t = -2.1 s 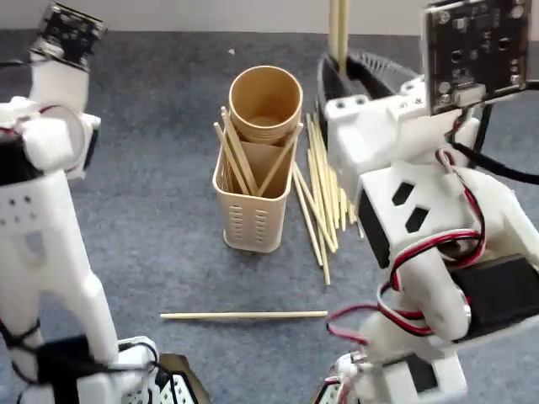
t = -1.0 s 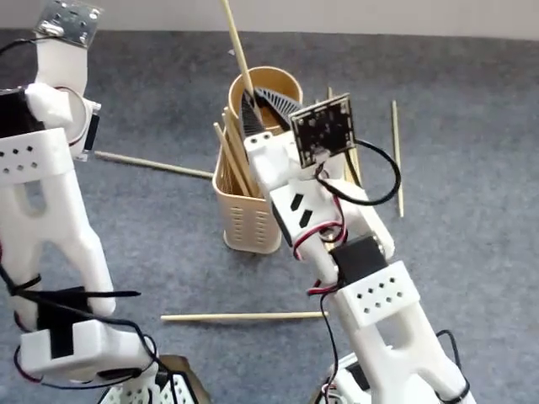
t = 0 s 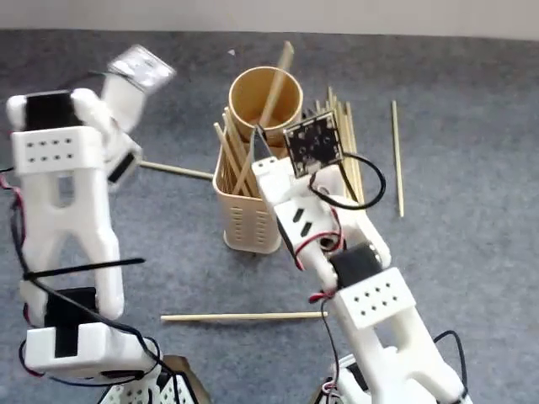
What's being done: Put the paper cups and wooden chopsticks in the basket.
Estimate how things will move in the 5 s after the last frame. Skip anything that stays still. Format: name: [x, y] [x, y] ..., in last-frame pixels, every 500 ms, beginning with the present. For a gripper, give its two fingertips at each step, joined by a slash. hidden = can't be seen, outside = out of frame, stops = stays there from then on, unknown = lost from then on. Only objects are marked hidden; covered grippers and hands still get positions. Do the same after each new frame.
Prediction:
wooden chopstick: [264, 120] [265, 167] [265, 205] stops
wooden chopstick: [244, 316] [244, 316] [244, 316] [244, 316] [244, 316] [237, 318] [226, 260] [217, 249] stops
left gripper: [97, 151]/[120, 175] [144, 224]/[150, 253] [185, 284]/[178, 317] [202, 294]/[191, 326] [205, 304]/[199, 326] [201, 298]/[198, 307] [164, 234]/[162, 241] [135, 220]/[140, 242] [133, 226]/[139, 251] [130, 222]/[136, 247] [130, 222]/[136, 247]
right gripper: [257, 125]/[305, 111] [313, 149]/[360, 141] [359, 170]/[404, 166] [363, 176]/[406, 173] [362, 180]/[403, 178] [362, 181]/[401, 178] [373, 176]/[414, 176] [372, 163]/[407, 163] [365, 156]/[398, 155] [357, 143]/[391, 141] [340, 153]/[360, 150]

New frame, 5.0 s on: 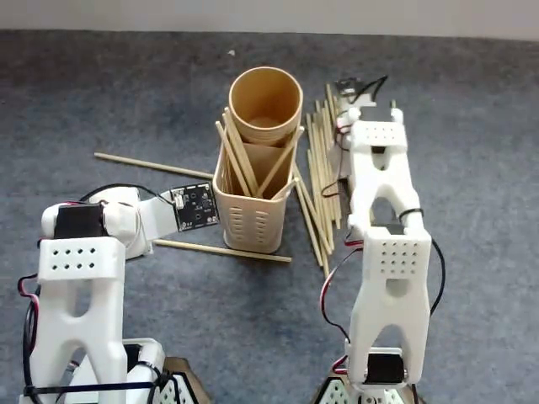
wooden chopstick: [345, 158] [361, 130] [378, 103] [397, 74] [381, 58] [337, 59] [286, 93] [250, 104] [248, 126] [255, 159] [251, 165]
wooden chopstick: [337, 143] [354, 114] [371, 85] [388, 57] [368, 39] [325, 39] [289, 79] [260, 105] [243, 175] [244, 181] [240, 182]
wooden chopstick: [349, 162] [346, 153] [343, 144] [344, 142] [346, 146] [346, 146] hidden [346, 146] stops
wooden chopstick: [358, 166] [368, 138] [377, 111] [383, 94] hidden hidden hidden [391, 162] stops
left gripper: [130, 222]/[136, 247] [130, 222]/[136, 247] [130, 222]/[136, 247] [130, 222]/[136, 247] [129, 217]/[137, 247] [129, 213]/[138, 247] [132, 224]/[140, 251] [131, 226]/[139, 251] [123, 226]/[133, 251] [105, 196]/[126, 209] [98, 164]/[129, 160]
right gripper: [340, 153]/[360, 150] [355, 126]/[372, 124] [370, 99]/[384, 98] [384, 62]/[396, 61] [355, 28]/[369, 25] [307, 26]/[323, 21] [286, 99]/[300, 95] [258, 124]/[278, 115] [252, 144]/[294, 124] [270, 158]/[327, 133] [298, 172]/[359, 150]

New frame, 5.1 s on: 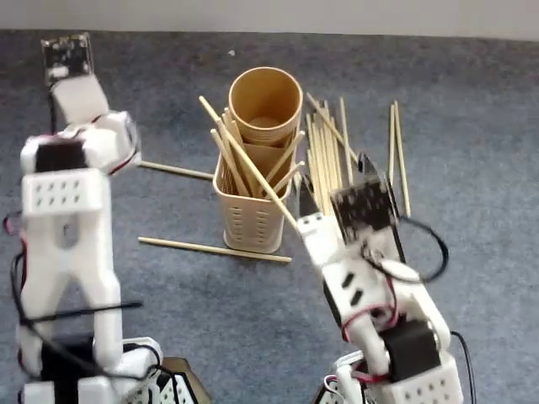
wooden chopstick: [250, 166] [250, 166] [251, 166] [251, 166] [251, 165] [244, 176] [229, 192] [229, 196] [221, 234] [218, 246] [218, 246]
wooden chopstick: [239, 182] [239, 182] [239, 182] [238, 183] [238, 183] [237, 191] [236, 199] stops
left gripper: [97, 160]/[129, 153] [133, 143]/[168, 128] [156, 134]/[192, 116] [179, 125]/[217, 104] [188, 120]/[224, 98] [191, 117]/[217, 99] [175, 108]/[186, 101] [82, 74]/[96, 66] [94, 122]/[119, 119] [103, 147]/[130, 155] [95, 153]/[119, 174]
right gripper: [302, 174]/[363, 152] [307, 192]/[365, 170] [308, 196]/[365, 175] [308, 200]/[365, 180] [309, 201]/[365, 182] [309, 201]/[365, 182] [309, 201]/[365, 183] [332, 196]/[390, 184] [340, 213]/[395, 200] [337, 220]/[390, 208] [334, 221]/[384, 210]

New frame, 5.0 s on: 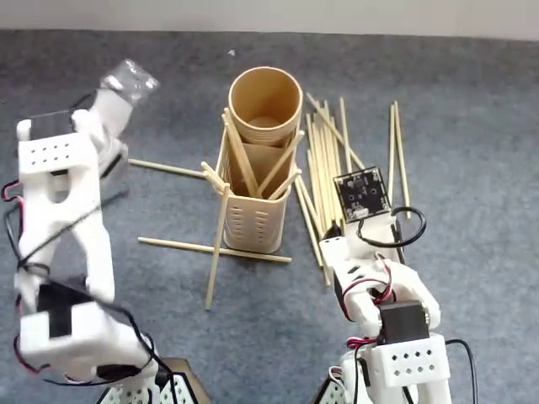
beige plastic basket: [257, 178] [257, 178] [257, 178] [257, 178] [257, 178] [257, 178] [257, 178] [257, 178] [257, 178] [257, 178] [231, 171]
stack of brown paper cups: [265, 108] [265, 108] [265, 108] [265, 108] [265, 108] [265, 108] [265, 108] [265, 108] [265, 108] [265, 108] [205, 105]
wooden chopstick: [160, 167] [160, 166] [146, 145] [122, 70] [225, 68] [275, 94] [280, 173] [280, 173] [280, 173] [280, 173] [221, 171]
wooden chopstick: [268, 201] [268, 201] [268, 201] [268, 201] [268, 201] [268, 201] [268, 201] [268, 201] [268, 201] [269, 199] [206, 195]
wooden chopstick: [218, 246] [218, 246] [218, 246] [218, 246] [218, 246] [218, 246] [236, 260] [273, 275] stops
wooden chopstick: [235, 197] [235, 197] [235, 197] [235, 197] [235, 197] hidden [235, 197] [235, 197] [235, 197] [236, 187] [198, 191]
left gripper: [94, 153]/[118, 175] [137, 152]/[150, 172] [136, 146]/[139, 153] [115, 82]/[123, 86] [220, 63]/[232, 68] [267, 103]/[279, 108] [168, 109]/[217, 119] [185, 215]/[216, 244] [150, 223]/[173, 252] [160, 200]/[165, 246] [97, 248]/[121, 296]

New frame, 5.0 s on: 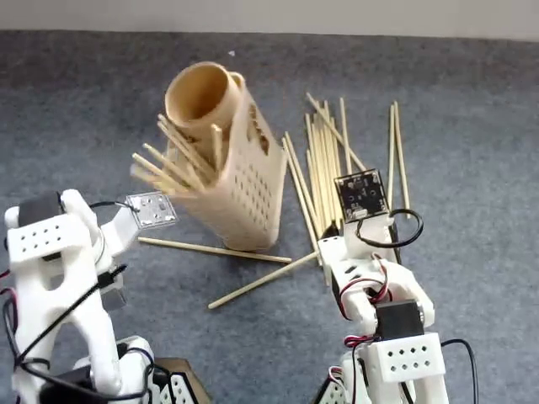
beige plastic basket: [231, 171] [163, 175] [163, 175] [163, 175] [163, 175] [163, 175] [180, 175] [200, 175] [221, 174] [235, 169] [247, 162]
stack of brown paper cups: [205, 105] [116, 143] [116, 143] [116, 143] [116, 143] [116, 143] [126, 146] [138, 149] [151, 153] [186, 131] [226, 103]
wooden chopstick: [221, 171] hidden [139, 192] hidden [139, 192] [139, 192] [151, 194] [167, 197] [182, 200] [211, 182] [244, 159]
wooden chopstick: [206, 195] hidden [141, 199] hidden [141, 199] [141, 199] [154, 201] [170, 203] [186, 204] [215, 185] [247, 162]
wooden chopstick: [198, 191] [126, 217] [126, 217] [126, 217] [126, 217] [126, 217] [139, 221] [154, 226] [170, 230] [190, 206] [211, 173]
left gripper: [97, 248]/[121, 296] [131, 189]/[136, 229] [53, 143]/[90, 139] [87, 138]/[133, 134] [15, 137]/[48, 122] outside outside outside outside outside outside
right gripper: [334, 221]/[384, 210] [334, 221]/[384, 210] [333, 221]/[384, 211] [324, 211]/[374, 200] [274, 162]/[318, 146] [248, 166]/[288, 149] [256, 167]/[294, 152] [268, 166]/[306, 153] [280, 164]/[318, 153] [287, 172]/[324, 162] [293, 181]/[329, 172]

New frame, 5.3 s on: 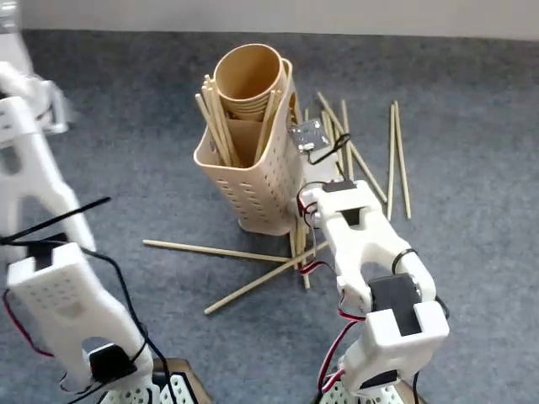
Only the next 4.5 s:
beige plastic basket: [254, 157] [243, 154] [245, 153] [235, 152] [230, 151] [225, 151] [217, 150] stops
stack of brown paper cups: [250, 86] [236, 82] [240, 82] [232, 79] [226, 78] [216, 78] [204, 78] [207, 78] [210, 78] [212, 78]
wooden chopstick: [264, 145] [249, 141] [257, 141] [231, 140] [222, 140] [219, 140] [215, 139] [219, 138] [223, 138] [226, 137]
wooden chopstick: [266, 147] [253, 145] [259, 145] [248, 141] [242, 139] [237, 139] stops
wooden chopstick: [224, 154] [211, 151] [219, 148] [212, 148] [207, 148] [199, 149] [190, 150] [191, 149] stops
bunch of wooden chopsticks: [298, 206] [295, 205] [295, 205] [285, 201] [281, 199] [281, 199] [280, 198] [280, 195] [304, 183] [329, 171]
left gripper: [29, 126]/[72, 116] [77, 116]/[123, 114] [156, 109]/[195, 135] [152, 108]/[191, 129] [129, 105]/[169, 118] [90, 108]/[133, 112] [86, 111]/[129, 115] [115, 108]/[156, 118] [100, 108]/[142, 114] [85, 108]/[127, 110]
right gripper: [296, 187]/[332, 178] [286, 187]/[322, 175] [288, 185]/[324, 174] [280, 176]/[314, 165] [278, 166]/[312, 155] [272, 172]/[307, 160] [263, 189]/[296, 175] [268, 202]/[298, 187] [290, 182]/[314, 172] [312, 163]/[329, 158]

